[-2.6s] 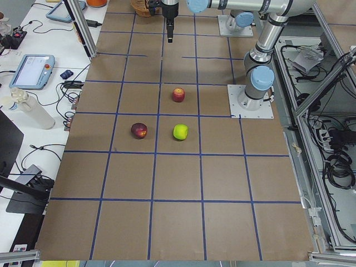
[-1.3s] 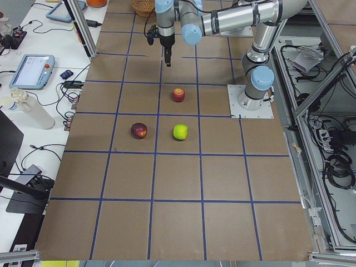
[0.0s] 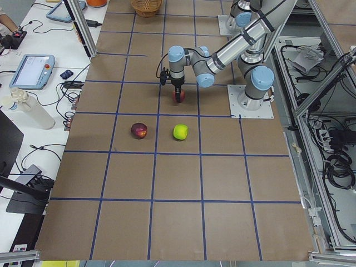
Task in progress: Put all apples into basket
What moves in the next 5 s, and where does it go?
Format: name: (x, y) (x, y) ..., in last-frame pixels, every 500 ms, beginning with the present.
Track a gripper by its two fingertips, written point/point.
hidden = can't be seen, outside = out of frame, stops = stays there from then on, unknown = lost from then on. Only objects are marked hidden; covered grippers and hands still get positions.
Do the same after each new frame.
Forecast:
red-yellow apple: (179, 95) (170, 84) (163, 71) (160, 54) (164, 52) stops
robot's left gripper: (179, 101)/(179, 91) (173, 97)/(172, 88) (163, 74)/(161, 66) (161, 58)/(157, 49) (167, 54)/(162, 47) (164, 55)/(159, 45) (155, 60)/(154, 50) (158, 74)/(160, 63) (168, 103)/(171, 90) (175, 129)/(179, 116) (181, 137)/(184, 124)
robot's right gripper: outside outside outside outside outside (174, 0)/outside (169, 7)/outside (164, 30)/(167, 23) (166, 45)/(168, 37) (165, 51)/(167, 43) (164, 55)/(167, 47)

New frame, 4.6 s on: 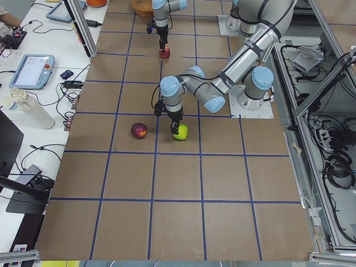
red-yellow apple: (165, 52) (164, 51) (161, 43) (152, 16) hidden hidden hidden hidden hidden hidden hidden
green apple: (180, 132) (180, 132) (177, 128) (168, 110) (164, 93) (163, 76) (163, 59) hidden hidden hidden hidden
robot's left gripper: (177, 133)/(180, 120) (181, 138)/(184, 125) (179, 138)/(182, 127) (170, 120)/(172, 109) (159, 94)/(158, 83) (155, 65)/(152, 55) (164, 57)/(161, 48) (165, 57)/(161, 47) (156, 54)/(151, 43) (148, 76)/(147, 62) (143, 112)/(146, 98)
robot's right gripper: (165, 53)/(167, 44) (164, 55)/(166, 47) (161, 50)/(163, 44) (150, 20)/(153, 14) outside outside outside outside outside outside (150, 14)/(152, 7)

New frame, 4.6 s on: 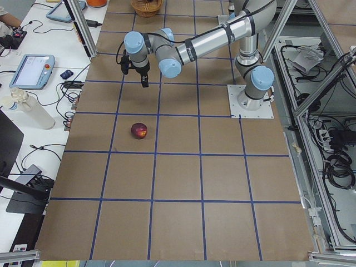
dark red apple: (139, 131) (139, 131) (139, 131) (138, 126) (137, 122) (135, 101) (141, 82) (149, 66) (157, 50) (160, 51) (162, 52)
robot's left gripper: (147, 84)/(147, 70) (143, 119)/(146, 105) (138, 134)/(143, 121) (139, 138)/(143, 125) (137, 134)/(141, 123) (136, 108)/(139, 97) (140, 79)/(140, 70) (149, 61)/(145, 52) (161, 54)/(156, 46) (167, 56)/(162, 48) (165, 56)/(159, 48)
robot's right gripper: outside (152, 19)/(154, 12) (158, 39)/(157, 32) (162, 49)/(161, 41) (163, 54)/(161, 46) (163, 56)/(162, 49) (159, 50)/(158, 43) (150, 18)/(151, 12) outside outside (148, 1)/outside

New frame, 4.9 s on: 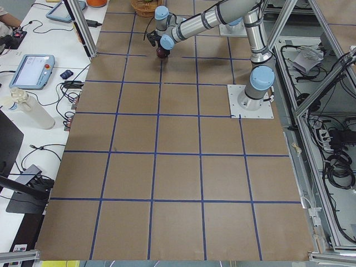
dark red apple: (162, 52) (162, 52) (162, 51) (162, 51) (162, 51) (162, 51) (162, 51) (162, 51) (156, 39) (145, 6) hidden
robot's left gripper: (166, 57)/(160, 48) (158, 51)/(152, 42) (160, 34)/(157, 23) (157, 34)/(159, 22) (166, 41)/(169, 30) (169, 44)/(171, 33) stops
robot's right gripper: outside (149, 0)/outside outside (152, 13)/(151, 6) (161, 35)/(159, 28) (165, 48)/(161, 41) (166, 52)/(162, 46) (164, 55)/(161, 49) (159, 46)/(157, 40) (146, 9)/(147, 4) outside

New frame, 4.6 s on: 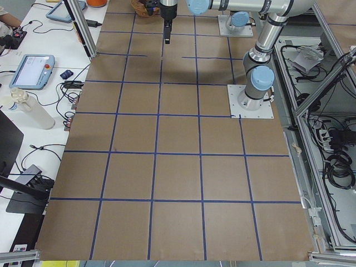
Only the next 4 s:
robot's right gripper: (145, 3)/outside outside (148, 5)/outside (147, 6)/outside outside outside outside outside outside

